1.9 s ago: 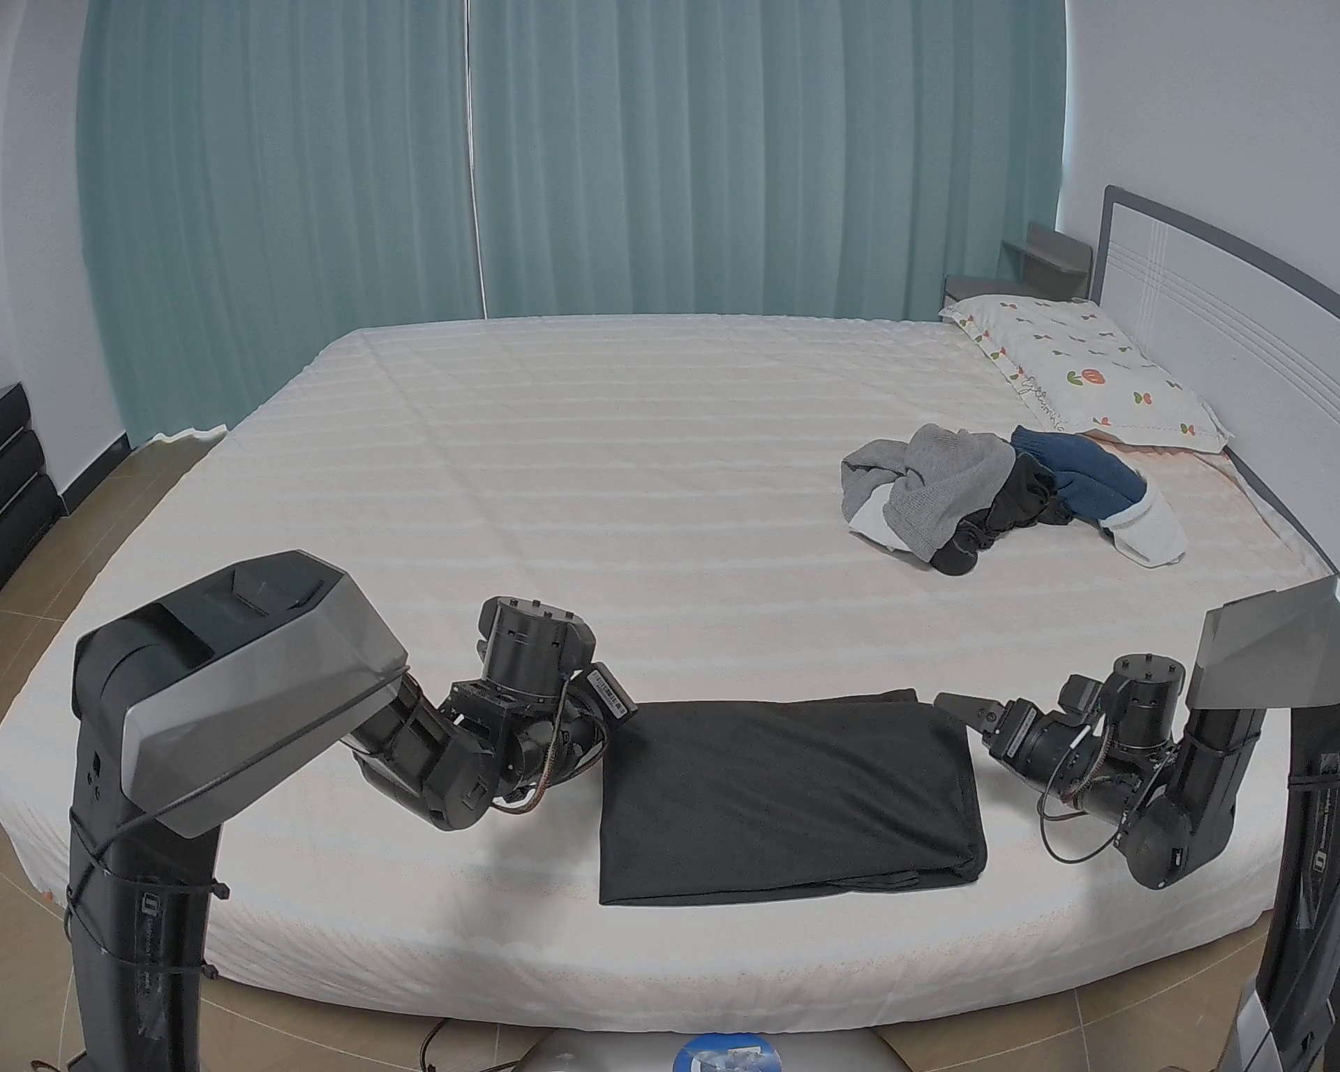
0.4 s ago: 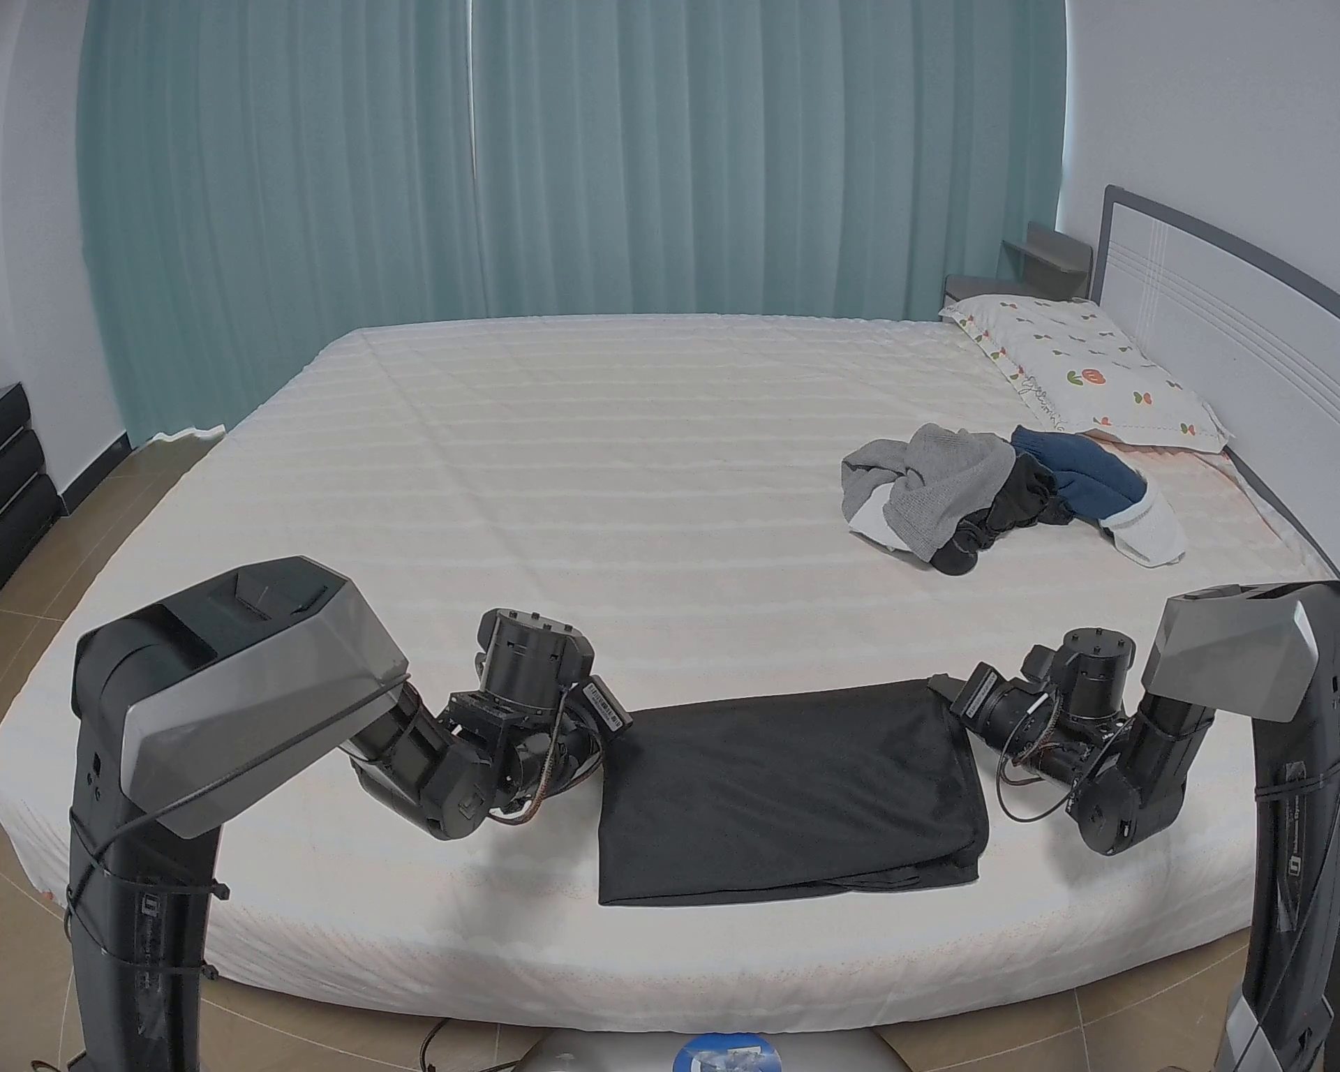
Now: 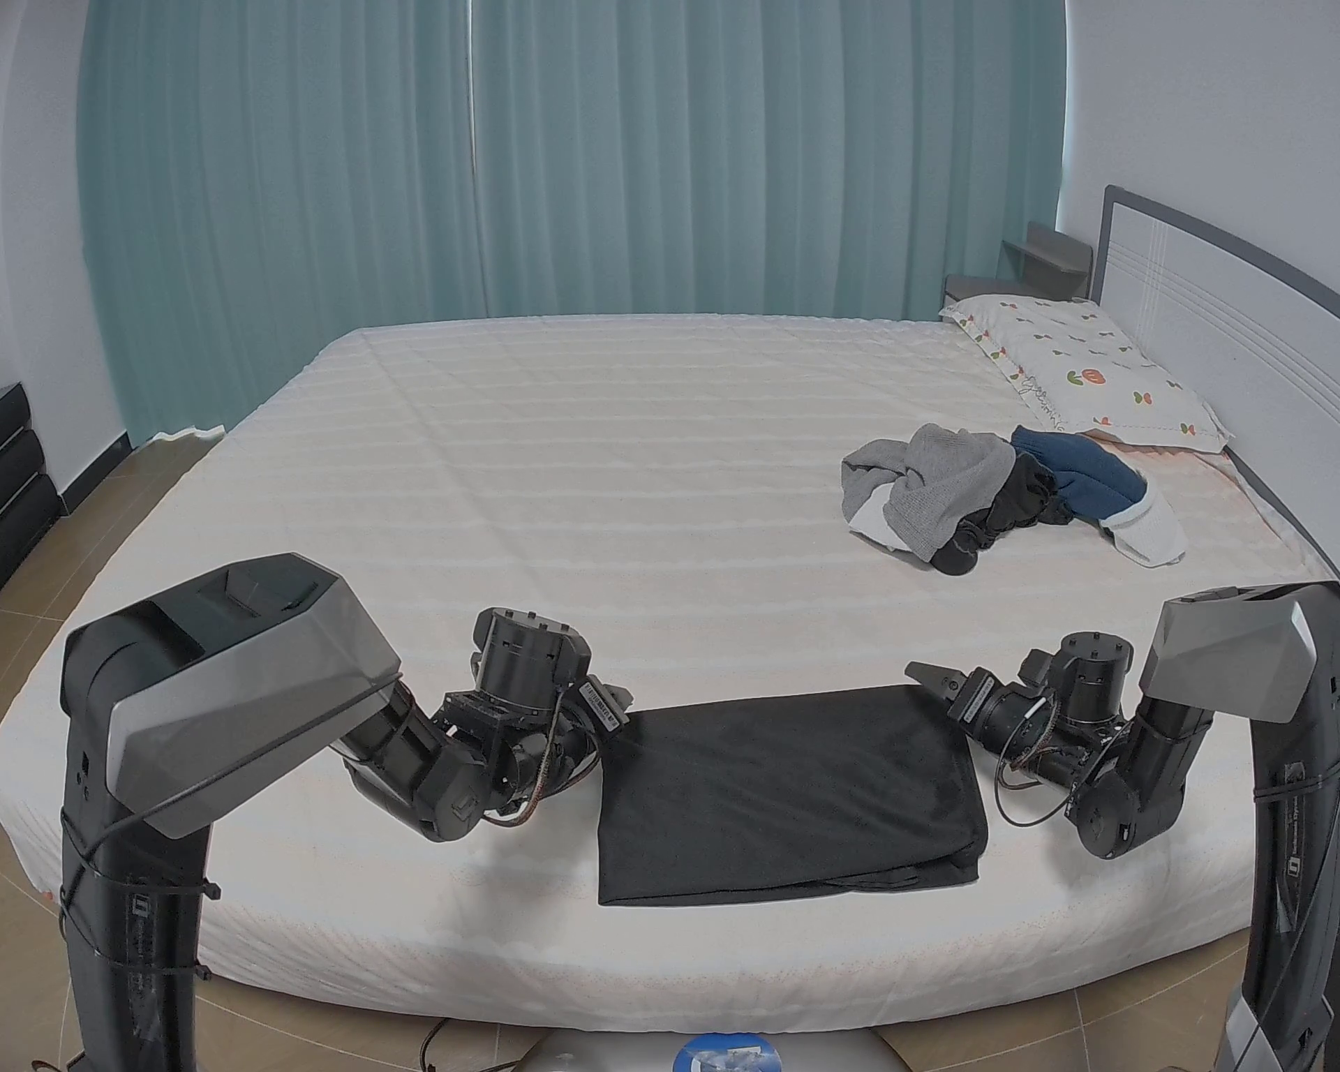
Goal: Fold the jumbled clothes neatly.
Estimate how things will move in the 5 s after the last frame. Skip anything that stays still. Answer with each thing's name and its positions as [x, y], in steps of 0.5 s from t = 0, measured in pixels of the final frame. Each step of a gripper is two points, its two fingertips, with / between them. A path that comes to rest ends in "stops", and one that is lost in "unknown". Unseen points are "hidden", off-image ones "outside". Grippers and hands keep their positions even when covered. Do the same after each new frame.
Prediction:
robot's left gripper: [563, 745]/[625, 697] [545, 767]/[623, 710] [574, 787]/[661, 751] [596, 792]/[684, 753] [610, 800]/[692, 765] [648, 777]/[655, 773] [642, 780]/[649, 776] [633, 780]/[641, 776] [628, 783]/[636, 779] [621, 785]/[629, 781] [625, 796]/[632, 793]
robot's right gripper: [916, 655]/[960, 694] [990, 675]/[1029, 728] [1047, 689]/[1069, 750] [1036, 695]/[1057, 758] [1033, 694]/[1054, 757] [1033, 695]/[1054, 758] [1033, 696]/[1054, 760] [1031, 703]/[1052, 766] [999, 715]/[1023, 776] [993, 723]/[1019, 783] [992, 725]/[1018, 785]

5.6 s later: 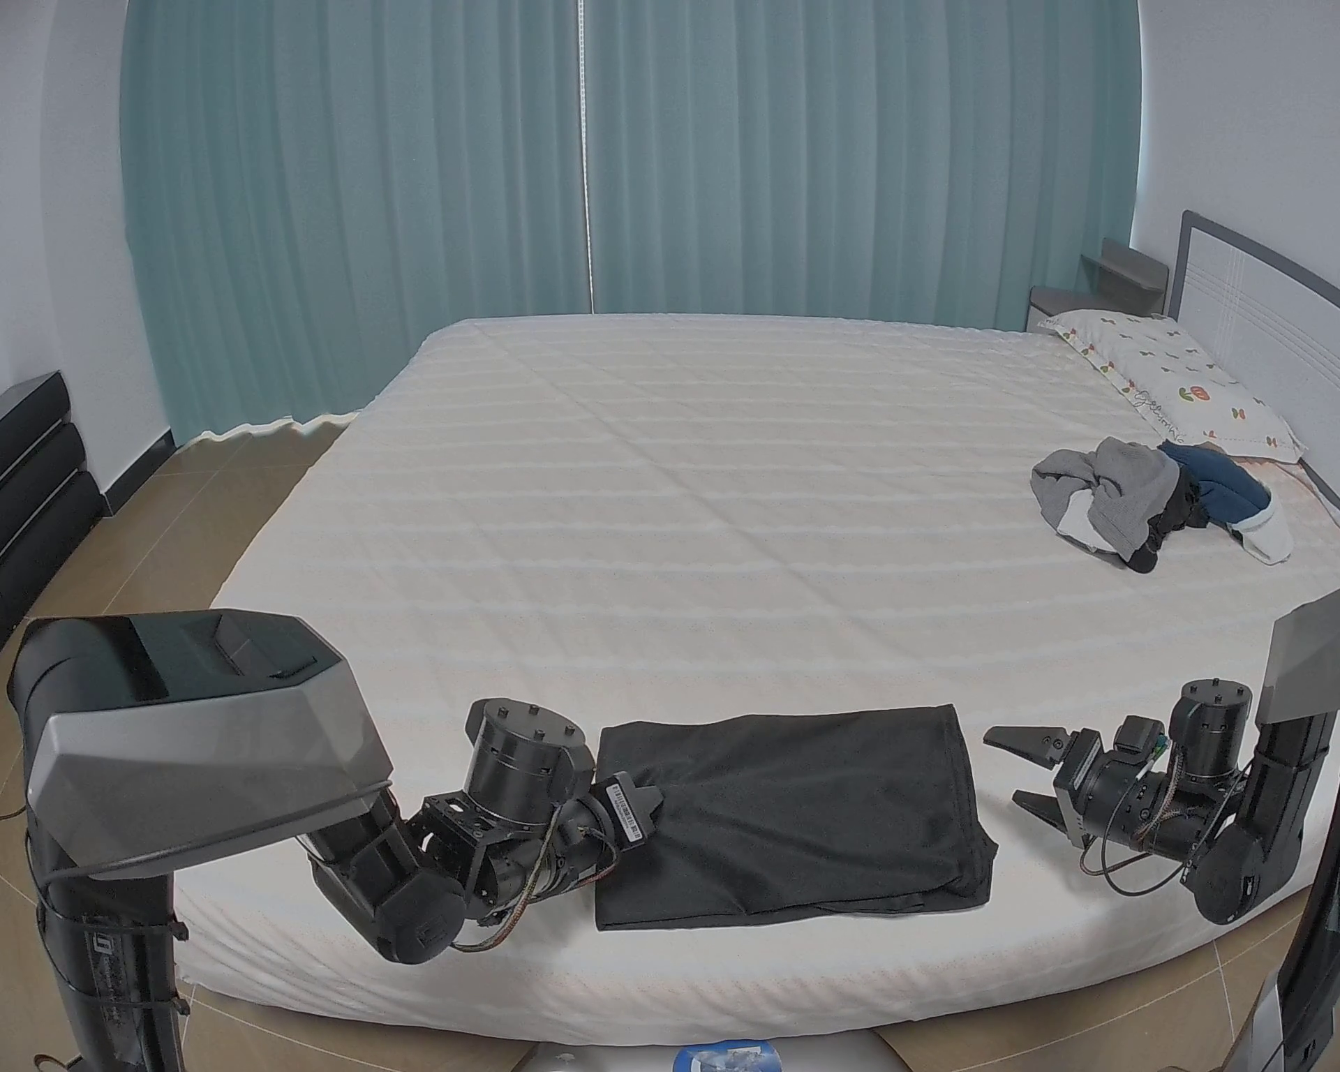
robot's left gripper: [607, 816]/[659, 794] [561, 800]/[654, 759] [422, 714]/[524, 671] [214, 665]/[318, 629] outside/[62, 685] outside outside/[18, 845] outside/[73, 882] [32, 871]/[126, 916] [51, 883]/[144, 932] [70, 894]/[167, 951]
robot's right gripper: [992, 727]/[1019, 787] [991, 728]/[1028, 779] [1094, 661]/[1140, 696] [1213, 705]/[1261, 718] [1256, 869]/[1307, 823] [1309, 870]/outside outside [1330, 821]/outside [1278, 880]/outside [1266, 892]/outside [1279, 879]/outside

